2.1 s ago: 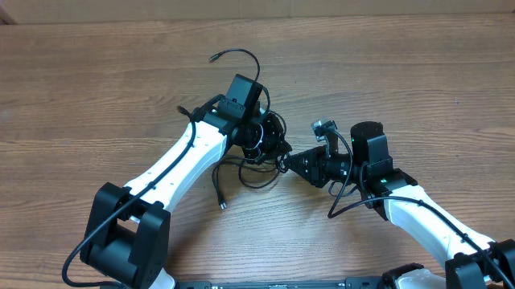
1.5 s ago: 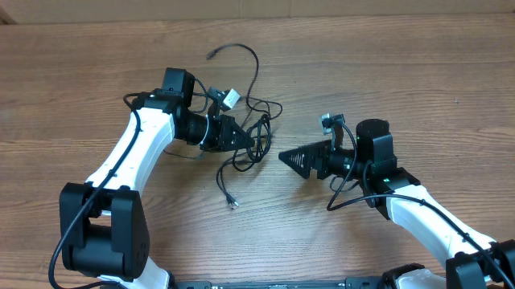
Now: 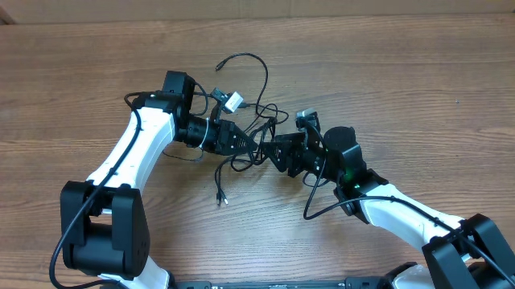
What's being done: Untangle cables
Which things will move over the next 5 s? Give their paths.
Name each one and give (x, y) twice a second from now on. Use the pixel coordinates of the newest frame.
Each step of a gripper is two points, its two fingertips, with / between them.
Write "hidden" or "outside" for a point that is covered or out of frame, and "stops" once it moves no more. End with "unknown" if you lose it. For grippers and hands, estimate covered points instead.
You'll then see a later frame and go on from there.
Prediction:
black cable with black plugs: (249, 148) (250, 148) (266, 141) (254, 152) (252, 146) (256, 145) (259, 145) (261, 145) (261, 144) (266, 142) (273, 137)
black cable with silver plugs: (250, 125) (251, 126) (263, 123) (276, 134) (277, 130) (282, 127) (285, 126) (286, 126) (287, 126) (289, 125) (283, 126)
thin black cable: (258, 133) (259, 133) (264, 136) (249, 147) (248, 140) (252, 139) (255, 139) (257, 140) (257, 139) (260, 138) (262, 130)
robot's left gripper: (256, 146)/(256, 146) (258, 146)/(259, 146) (241, 156)/(241, 156) (201, 159)/(201, 159) (225, 147)/(225, 147) (239, 151)/(239, 151) (245, 153)/(245, 153) (245, 154)/(245, 154) (246, 154)/(246, 154) (250, 154)/(250, 154) (194, 127)/(194, 127)
robot's right gripper: (262, 145)/(274, 139) (255, 146)/(261, 142) (286, 126)/(286, 126) (419, 89)/(418, 89) (335, 119)/(335, 130) (259, 147)/(276, 149) (266, 144)/(281, 146) (254, 150)/(269, 151) (250, 147)/(261, 149) (253, 154)/(254, 154) (288, 146)/(288, 146)

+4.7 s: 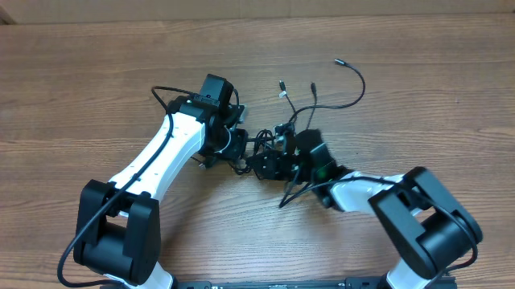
black cable with black plugs: (269, 140) (275, 134) (270, 122) (257, 108) (278, 114) (289, 121) (289, 126) (270, 130) (260, 135) (262, 140) (262, 140)
black cable with silver plugs: (290, 124) (279, 127) (263, 118) (245, 103) (267, 112) (280, 118) (281, 122) (258, 127) (245, 134) (245, 141) (245, 141)
thin black cable: (262, 137) (262, 125) (250, 109) (233, 92) (261, 97) (274, 107) (272, 115) (251, 123) (240, 130) (241, 135) (241, 135)
robot's left gripper: (234, 154)/(234, 154) (188, 108)/(188, 107) (224, 60)/(225, 60) (191, 68)/(191, 68) (254, 85)/(254, 85) (262, 95)/(262, 95) (266, 106)/(266, 106) (174, 97)/(174, 97) (195, 119)/(223, 109) (171, 126)/(200, 102) (137, 136)/(161, 107)
robot's right gripper: (250, 161)/(250, 161) (307, 140)/(307, 140) (337, 130)/(337, 130) (377, 115)/(379, 129) (297, 127)/(306, 130) (302, 98)/(303, 121) (289, 123)/(289, 123) (353, 136)/(353, 136) (354, 122)/(353, 142) (302, 122)/(316, 131) (244, 130)/(272, 123)

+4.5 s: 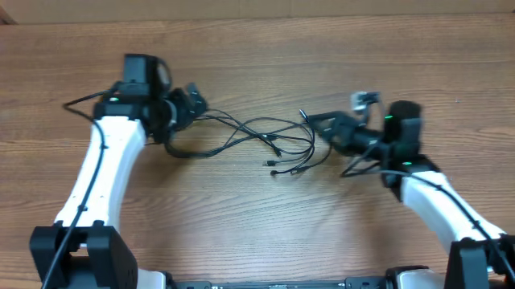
black cable with black plugs: (262, 140) (262, 140) (262, 140) (262, 140) (277, 137) (293, 134) (306, 131) (306, 132) (305, 137) stops
black cable with silver plugs: (245, 141) (245, 141) (245, 141) (245, 141) (263, 134) (281, 127) (294, 124) (294, 126) (293, 132) stops
thin black cable: (241, 135) (241, 135) (241, 135) (241, 135) (258, 128) (275, 122) (287, 118) (288, 120) (286, 127) stops
robot's left gripper: (171, 126)/(200, 102) (137, 136)/(161, 107) (123, 143)/(140, 110) (128, 159)/(142, 123) (132, 161)/(148, 126) (173, 146)/(201, 126) (232, 114)/(257, 96) (239, 113)/(255, 97) (249, 122)/(254, 117) (244, 122)/(260, 104) (244, 120)/(258, 104)
robot's right gripper: (302, 122)/(316, 131) (244, 130)/(272, 123) (187, 166)/(209, 140) (175, 161)/(193, 137) (194, 155)/(194, 155) (255, 109)/(255, 109) (262, 106)/(262, 106) (261, 108)/(261, 108) (260, 113)/(260, 113) (260, 129)/(273, 126) (257, 141)/(267, 137)

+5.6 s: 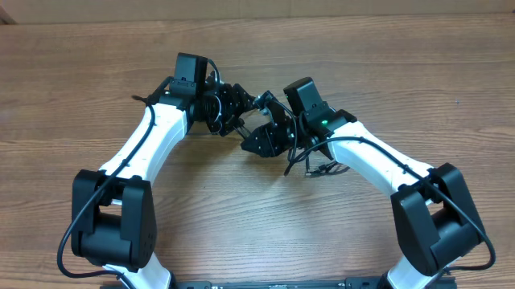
black cable with black plugs: (304, 140) (307, 139) (312, 139) (312, 139) (312, 140) (298, 140) (235, 138) (241, 138) (241, 140) (244, 139) (260, 126)
black cable with silver plugs: (291, 133) (294, 132) (300, 131) (301, 131) (301, 132) (278, 132) (220, 131) (231, 133) (231, 134) (231, 133) (236, 125)
thin black cable: (284, 128) (286, 128) (290, 127) (290, 127) (290, 128) (267, 130) (205, 128) (217, 133) (219, 135) (221, 135) (229, 125)
robot's left gripper: (245, 120)/(259, 104) (245, 121)/(259, 105) (240, 128)/(256, 114) (249, 121)/(267, 107) (254, 116)/(261, 110) (222, 123)/(222, 123) (202, 96)/(202, 96) (221, 96)/(221, 96) (225, 102)/(225, 102) (226, 103)/(226, 103) (233, 105)/(233, 105)
robot's right gripper: (244, 145)/(251, 141) (255, 137)/(255, 137) (281, 121)/(281, 121) (280, 121)/(280, 121) (280, 127)/(280, 127) (356, 104)/(356, 104) (363, 94)/(374, 99) (260, 121)/(276, 119) (232, 121)/(249, 117) (234, 126)/(249, 124) (240, 129)/(240, 129)

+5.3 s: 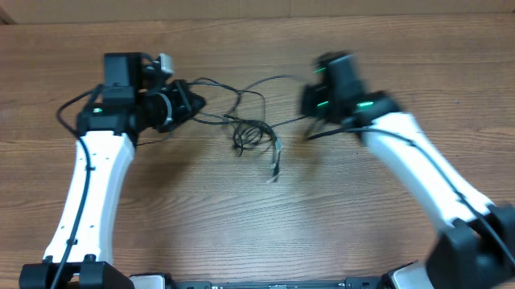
black cable with black plugs: (270, 119) (393, 116) (459, 158) (480, 141) (502, 91) (502, 101) (495, 125) (495, 125) (495, 124) (491, 149) (491, 149)
black cable with silver plugs: (238, 120) (208, 121) (185, 154) (200, 156) (221, 154) (230, 155) (237, 157) (243, 154) stops
thin black cable: (233, 120) (185, 130) (145, 147) (168, 149) (193, 149) (202, 151) (208, 154) (215, 153) stops
robot's left gripper: (201, 101)/(201, 101) (115, 102)/(115, 102) (98, 108)/(98, 108) (176, 104)/(176, 104) (204, 107)/(204, 107) (214, 110)/(215, 110) (237, 120)/(238, 120) (252, 125)/(258, 122) (239, 129)/(271, 117) stops
robot's right gripper: (311, 97)/(311, 97) (501, 92)/(501, 92) outside outside outside outside outside outside outside outside (402, 44)/(425, 72)

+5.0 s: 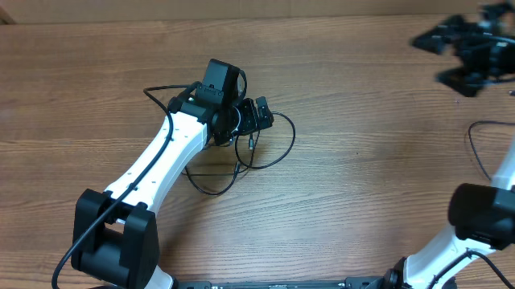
black cable with silver plugs: (243, 154) (243, 154) (243, 154) (241, 151) (241, 150) (252, 146) (263, 143) (279, 136) (303, 124) (328, 112) (342, 104)
thin black cable: (215, 150) (215, 150) (215, 150) (212, 148) (212, 147) (217, 144) (222, 142) (230, 138) (240, 132) (251, 126) (257, 122)
robot's left gripper: (238, 131)/(272, 118) (238, 131)/(272, 118) (238, 130)/(272, 118) (223, 105)/(249, 84) (164, 156)/(186, 125) (162, 175)/(190, 146) (196, 202)/(217, 174) (213, 192)/(226, 162) (227, 177)/(237, 147) (232, 152)/(232, 152) (155, 130)/(155, 130)
robot's right gripper: (402, 44)/(425, 72) (359, 46)/(385, 69) (350, 72)/(377, 94) (317, 109)/(340, 129) (244, 110)/(273, 117) (246, 120)/(246, 120) (264, 111)/(264, 111) (264, 114)/(264, 114) (264, 115)/(264, 115) (302, 103)/(302, 103) (485, 58)/(485, 58)

